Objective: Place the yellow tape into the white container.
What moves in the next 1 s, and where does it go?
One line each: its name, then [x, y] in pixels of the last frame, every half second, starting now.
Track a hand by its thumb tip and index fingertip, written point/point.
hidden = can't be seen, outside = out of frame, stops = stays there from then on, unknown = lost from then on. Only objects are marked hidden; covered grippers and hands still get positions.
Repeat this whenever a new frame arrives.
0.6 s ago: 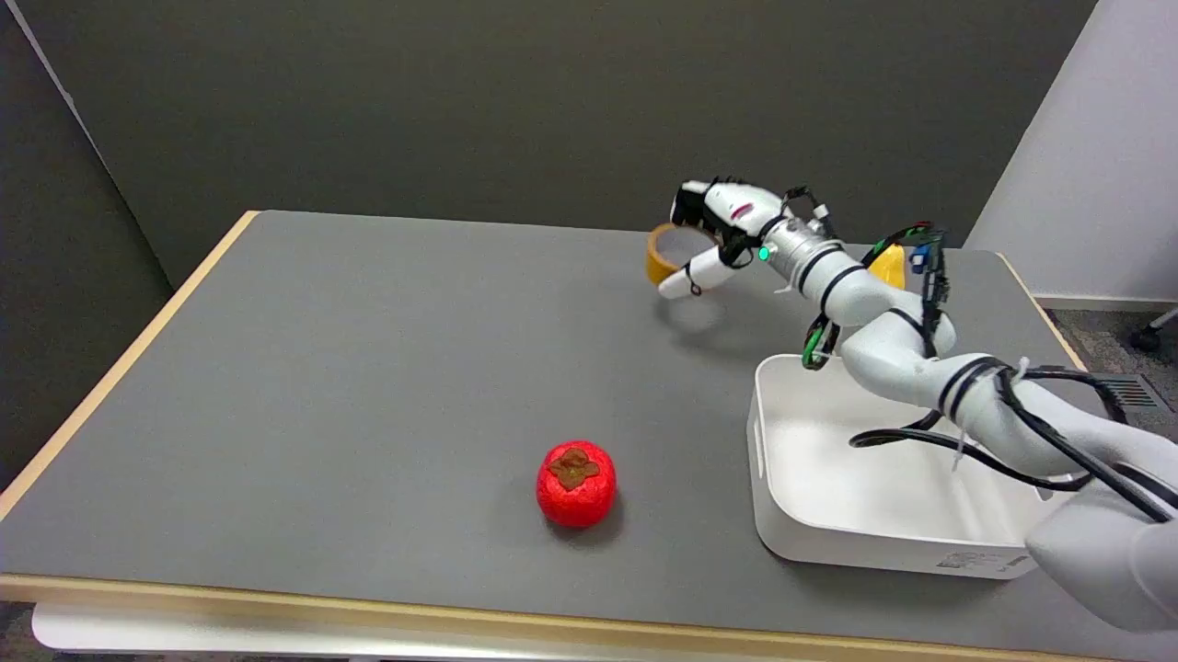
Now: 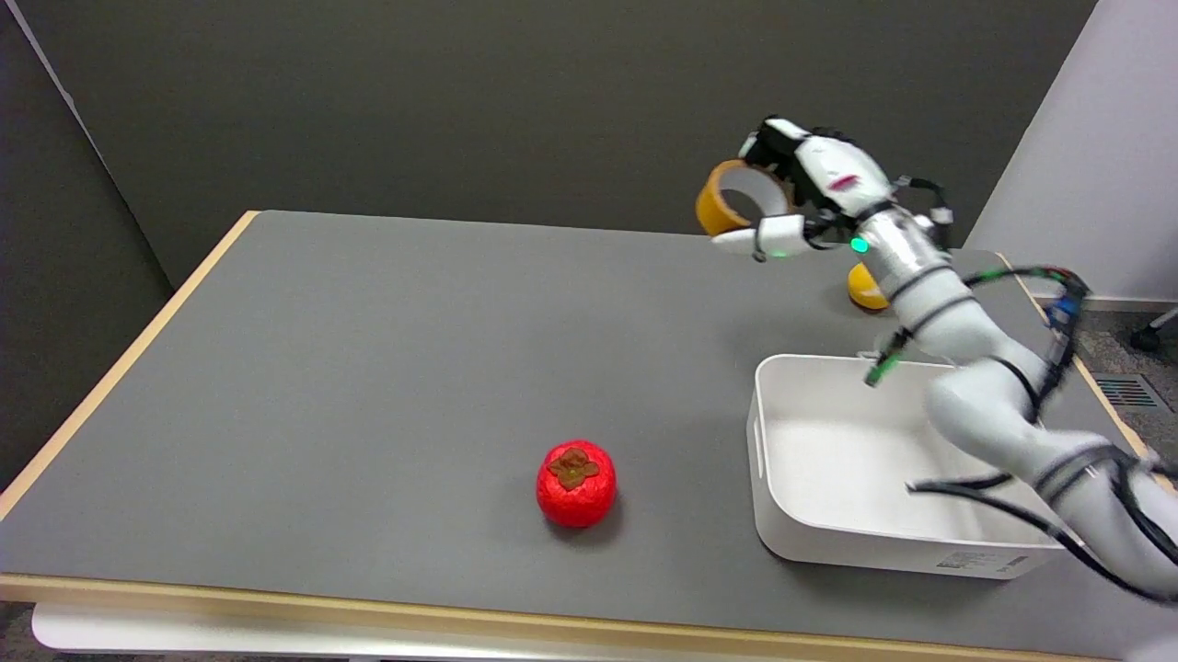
yellow tape roll: [742, 202] [866, 220] [950, 304]
white robot hand: [716, 241]/[744, 156] [823, 268]/[882, 163] [896, 349]/[980, 252]

